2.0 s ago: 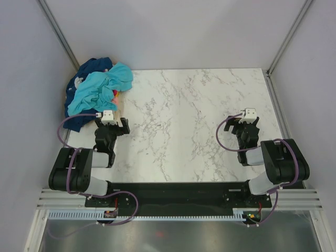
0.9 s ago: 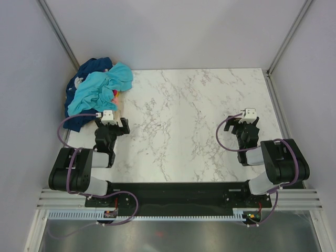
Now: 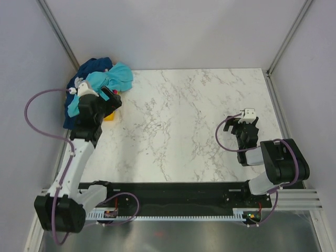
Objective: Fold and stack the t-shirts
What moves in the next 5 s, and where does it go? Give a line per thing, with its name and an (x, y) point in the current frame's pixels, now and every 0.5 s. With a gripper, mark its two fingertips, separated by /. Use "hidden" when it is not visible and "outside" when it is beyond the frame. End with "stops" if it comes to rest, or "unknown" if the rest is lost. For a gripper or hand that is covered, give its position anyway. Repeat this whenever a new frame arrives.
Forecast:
turquoise t-shirt: (100, 88) (101, 89) (101, 89) (130, 70) (180, 95) (185, 141) stops
robot's left gripper: (104, 105)/(118, 96) (100, 104)/(112, 96) (105, 95)/(105, 95) (123, 60)/(123, 60) (139, 49)/(139, 49) (125, 117)/(137, 117) (124, 147)/(133, 142) (134, 140)/(136, 139) (129, 134)/(129, 134) (128, 141)/(128, 141) (128, 141)/(128, 141)
robot's right gripper: (226, 118)/(243, 118) (226, 118)/(243, 118) (226, 118)/(243, 118) (226, 118)/(243, 118) (226, 118)/(243, 118) (229, 114)/(246, 115) (221, 104)/(238, 108) (217, 116)/(233, 120) (220, 123)/(230, 126) (224, 122)/(226, 123) (226, 118)/(227, 118)

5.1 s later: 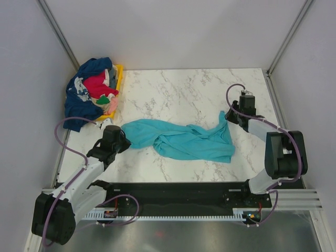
turquoise t-shirt: (183, 140) (182, 140) (182, 140) (182, 140) (183, 140) (184, 140) (181, 131) (173, 129) (178, 137) stops
robot's left gripper: (129, 141)/(129, 141) (128, 142)/(128, 142) (127, 143)/(129, 142) (124, 147)/(128, 144) (123, 147)/(128, 144) (126, 139)/(126, 139) (113, 107)/(113, 107) (113, 115)/(113, 115) (123, 128)/(123, 128) stops
robot's right gripper: (226, 116)/(228, 117) (224, 113)/(232, 117) (223, 116)/(228, 118) (225, 117)/(225, 117) (227, 116)/(227, 116) (226, 118)/(226, 118) (238, 93)/(238, 93) (226, 81)/(240, 87) (216, 120)/(231, 125) (216, 143)/(226, 148) (214, 145)/(223, 150)

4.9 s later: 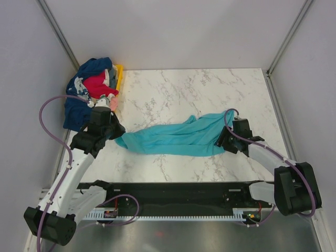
turquoise t-shirt: (178, 137) (178, 137) (178, 137) (172, 121) (199, 143) (189, 136) (189, 110) (191, 103) stops
robot's left gripper: (124, 128)/(124, 128) (124, 128)/(124, 128) (124, 128)/(124, 128) (108, 102)/(108, 102) (60, 103)/(60, 103) (134, 47)/(134, 47) (130, 94)/(145, 91) (134, 139)/(149, 136) (148, 144)/(161, 141) (160, 143)/(160, 143) (153, 141)/(153, 141)
robot's right gripper: (214, 144)/(223, 148) (214, 147)/(220, 149) (219, 151)/(219, 151) (259, 95)/(259, 95) outside (256, 75)/(256, 75) (234, 95)/(250, 101) (223, 117)/(239, 123) (235, 120)/(249, 129) (239, 124)/(251, 134) (246, 126)/(255, 137)

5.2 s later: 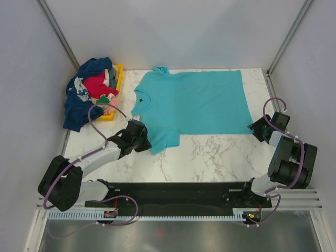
turquoise t-shirt: (189, 105) (188, 107) (188, 111) (188, 111) (187, 108) (186, 107) (186, 106) (186, 106) (186, 106) (186, 112) (186, 122)
robot's left gripper: (151, 145)/(151, 145) (150, 146)/(150, 146) (144, 143)/(144, 143) (145, 122)/(145, 122) (143, 105)/(143, 105) (144, 98)/(144, 98) (128, 114)/(142, 111) (125, 139)/(138, 133) (129, 131)/(134, 128) (128, 128)/(128, 128) (124, 146)/(130, 141)
robot's right gripper: (248, 126)/(253, 133) (250, 131)/(250, 131) (252, 131)/(252, 131) (252, 127)/(252, 127) (248, 122)/(248, 122) (246, 115)/(246, 115) (243, 104)/(252, 116) (243, 124)/(252, 135) (246, 128)/(246, 128) (251, 133)/(251, 133) (257, 140)/(263, 155)

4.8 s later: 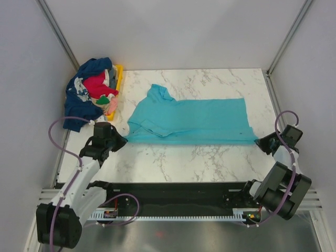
robot's left gripper: (126, 140)/(126, 140) (123, 126)/(132, 121) (144, 79)/(152, 76) (150, 88)/(158, 84) (153, 86)/(160, 83) (158, 86)/(158, 86) (157, 86)/(157, 86) (156, 87)/(156, 87) (156, 87)/(156, 87) (156, 87)/(156, 87) (148, 85)/(148, 85)
robot's right gripper: (256, 140)/(257, 142) (258, 134)/(265, 149) (240, 130)/(249, 141) (234, 126)/(244, 136) (232, 127)/(242, 136) (231, 127)/(242, 136) (244, 93)/(254, 103) (237, 96)/(245, 103) (240, 101)/(244, 104) (243, 103)/(243, 103) (240, 98)/(240, 98)

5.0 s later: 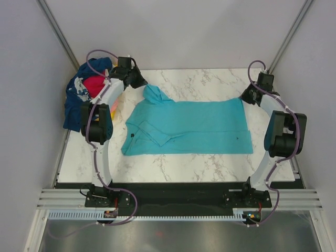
turquoise t-shirt: (184, 125) (187, 129) (187, 134) (186, 136) (186, 136) (186, 136) (181, 130) (167, 149) (167, 147) (167, 142) (171, 121)
robot's left gripper: (148, 83)/(148, 83) (142, 103)/(142, 103) (134, 121)/(134, 121) (133, 132)/(133, 132) (126, 138)/(135, 134) (132, 145)/(140, 142) (141, 124)/(147, 122) (162, 101)/(170, 100) (134, 106)/(145, 104) (122, 139)/(132, 138) (121, 138)/(131, 137)
robot's right gripper: (240, 98)/(240, 98) (240, 110)/(240, 110) (245, 120)/(245, 120) (248, 122)/(248, 122) (243, 118)/(254, 128) (227, 117)/(233, 121) (200, 134)/(206, 138) (163, 150)/(176, 152) (165, 122)/(177, 123) (162, 112)/(171, 113) (164, 92)/(175, 94)

